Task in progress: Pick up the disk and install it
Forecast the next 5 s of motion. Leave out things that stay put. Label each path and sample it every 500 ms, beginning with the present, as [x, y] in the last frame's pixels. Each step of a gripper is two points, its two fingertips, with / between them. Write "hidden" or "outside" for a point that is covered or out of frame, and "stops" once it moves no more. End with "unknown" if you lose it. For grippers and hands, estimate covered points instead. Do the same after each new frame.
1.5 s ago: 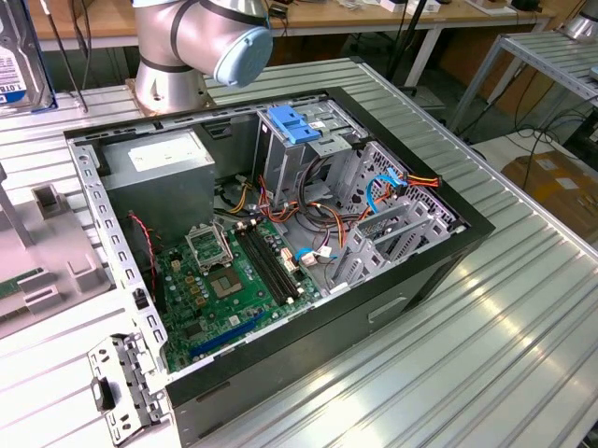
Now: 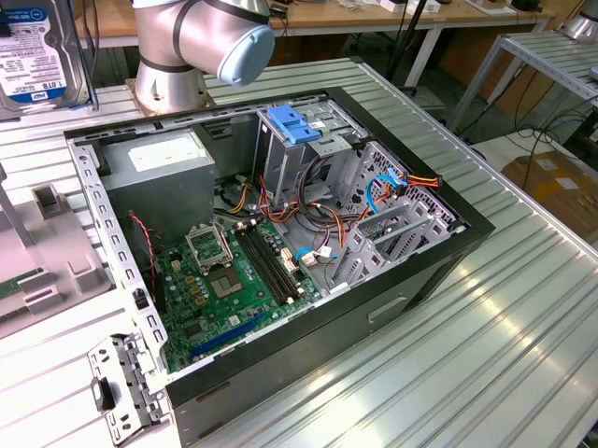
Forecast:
hard disk in blue caddy: [32, 49] [41, 48] [50, 47] [59, 47] [67, 46] [78, 46] [90, 45] [101, 45] [113, 45] [122, 45] [132, 45]
gripper: [8, 38]/[17, 52] [23, 37]/[32, 51] [35, 36]/[45, 50] [47, 35]/[57, 49] [58, 35]/[68, 48] [70, 34]/[80, 47] [83, 33]/[93, 46] [95, 32]/[105, 45] [108, 32]/[119, 44] [119, 32]/[129, 44] [127, 32]/[138, 45]

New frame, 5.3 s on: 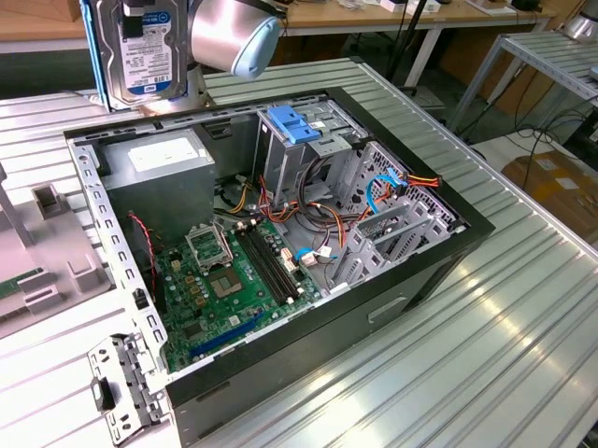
hard disk in blue caddy: [139, 46] [159, 50] [173, 54] [179, 58] [185, 61] [191, 65] [196, 68] [199, 72] [203, 75] [206, 78] [209, 81]
gripper: [133, 33]/[144, 45] [142, 33]/[152, 46] [172, 44]/[183, 56] [183, 50]/[194, 63] [186, 54]/[198, 67] [188, 55]/[198, 68] [192, 57]/[202, 71] [196, 61]/[205, 75] [198, 63]/[207, 77] [200, 66]/[210, 80] [202, 69]/[212, 83]

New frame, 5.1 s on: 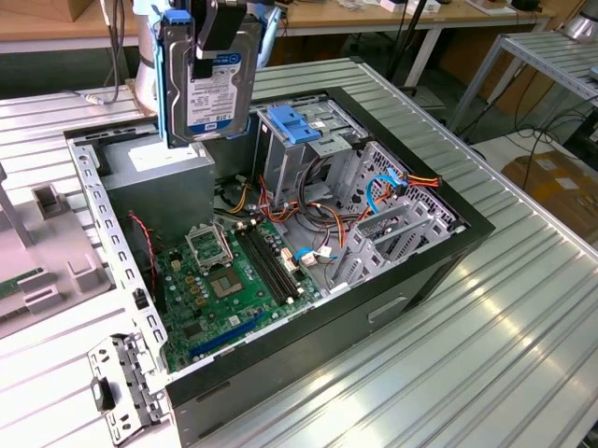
hard disk in blue caddy: [209, 81] [212, 84] [214, 86] [216, 89] [219, 91] [221, 95] [223, 98] [225, 100] [229, 105] [231, 108] [234, 112]
gripper: [202, 69]/[212, 83] [205, 72]/[215, 86] [207, 74]/[217, 89] [209, 77]/[219, 92] [211, 80]/[221, 95] [214, 84]/[225, 99] [216, 86]/[227, 102] [219, 89]/[230, 105] [221, 93]/[233, 109] [224, 97]/[236, 113] [227, 100]/[239, 116]

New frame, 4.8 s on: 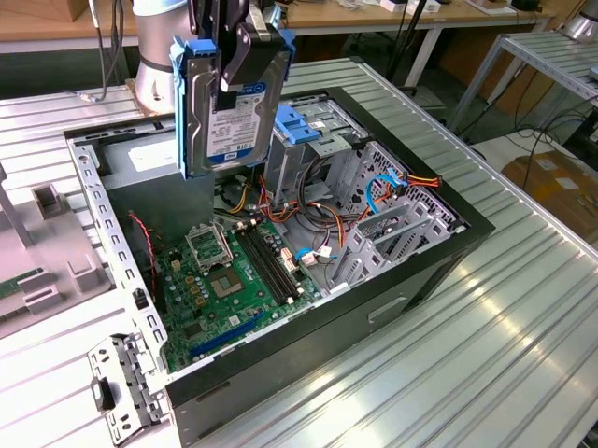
hard disk in blue caddy: [233, 110] [237, 115] [239, 119] [242, 122] [244, 125] [247, 129] [250, 133] [253, 137] [257, 142] [260, 147] [264, 152]
gripper: [226, 98]/[237, 114] [229, 102]/[240, 118] [232, 106]/[244, 123] [235, 110]/[247, 127] [237, 113]/[249, 130] [240, 116]/[252, 134] [243, 120]/[255, 137] [246, 124]/[259, 142] [250, 129]/[263, 147] [254, 134]/[267, 152] [257, 138]/[270, 157]

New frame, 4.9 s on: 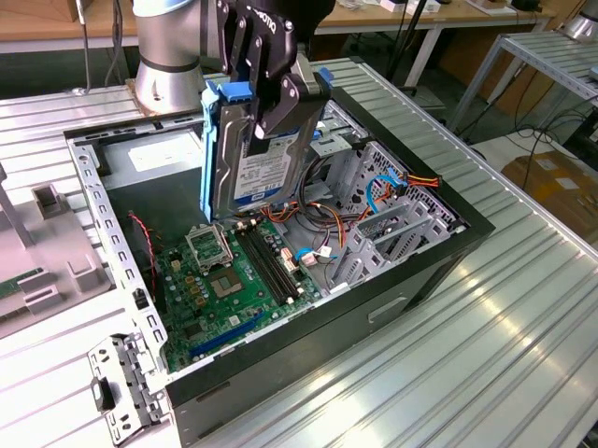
hard disk in blue caddy: [263, 151] [268, 156] [272, 161] [276, 167] [280, 172] [284, 176] [288, 181] [292, 187] [297, 192] [301, 197] [306, 203]
gripper: [257, 137]/[270, 156] [261, 142]/[274, 161] [265, 147]/[278, 167] [269, 153]/[283, 173] [273, 158]/[288, 178] [277, 163]/[291, 183] [281, 167]/[295, 188] [285, 173]/[300, 194] [289, 177]/[304, 199] [293, 182]/[309, 204] [298, 188]/[314, 210]

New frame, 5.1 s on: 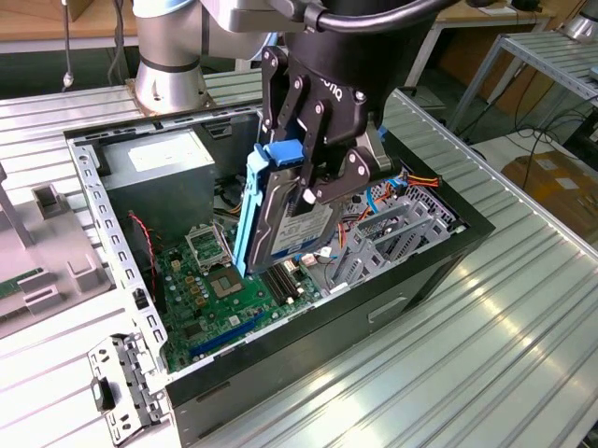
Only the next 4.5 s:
hard disk in blue caddy: [306, 204] [309, 207] [312, 208] [317, 207] [322, 206] [330, 204] [337, 202] [346, 200] [355, 198] [364, 196]
gripper: [299, 189]/[315, 211] [302, 193]/[318, 215] [302, 193]/[318, 215] [306, 191]/[322, 213] [312, 189]/[328, 211] [319, 187]/[335, 208] [325, 185]/[341, 206] [332, 183]/[349, 204] [339, 181]/[355, 201] [348, 178]/[365, 198]

